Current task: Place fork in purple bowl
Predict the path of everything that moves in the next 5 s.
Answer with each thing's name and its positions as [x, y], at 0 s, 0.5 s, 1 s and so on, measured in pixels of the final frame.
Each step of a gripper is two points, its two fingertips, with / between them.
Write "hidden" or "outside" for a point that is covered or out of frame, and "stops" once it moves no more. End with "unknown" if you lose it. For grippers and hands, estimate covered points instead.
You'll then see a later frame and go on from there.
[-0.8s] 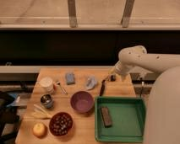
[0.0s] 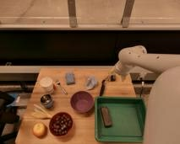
robot's right gripper: [112, 74]/[125, 80] [112, 74]/[125, 80] [111, 74]/[125, 80] [105, 72]/[119, 76] [92, 71]/[105, 72] [79, 74]/[92, 72] [78, 74]/[92, 73] [65, 77]/[78, 73] [59, 81]/[71, 75] [56, 82]/[68, 77] [55, 87]/[67, 83]

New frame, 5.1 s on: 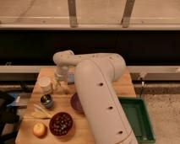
metal fork: [61, 87] [61, 87] [61, 87] [61, 87] [61, 88] [62, 86] [65, 81] [67, 75] [73, 75] [73, 86] [76, 96]
robot's right gripper: [55, 88]/[67, 83] [56, 90]/[67, 85] [56, 88]/[67, 83] [57, 88]/[66, 83] [60, 86]/[62, 85] [60, 85]/[61, 84] [63, 82]/[64, 81] [68, 75]/[69, 75] [75, 73]/[76, 73] [75, 82]/[75, 82] [76, 94]/[77, 94]

